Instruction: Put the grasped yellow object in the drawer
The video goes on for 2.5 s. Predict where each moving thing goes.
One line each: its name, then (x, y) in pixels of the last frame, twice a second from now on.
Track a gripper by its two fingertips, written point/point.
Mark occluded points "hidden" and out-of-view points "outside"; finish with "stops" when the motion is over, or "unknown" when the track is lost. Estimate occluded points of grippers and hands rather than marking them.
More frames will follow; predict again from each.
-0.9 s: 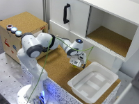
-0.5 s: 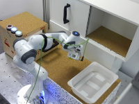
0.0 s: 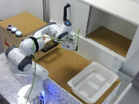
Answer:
yellow block: hidden (52, 38) (44, 36) (39, 37) (40, 40) (42, 41)
gripper: (66, 45)/(63, 44) (55, 37)/(52, 36) (45, 33)/(42, 34) (40, 34)/(38, 35) (42, 37)/(40, 38) (44, 40)/(42, 41)

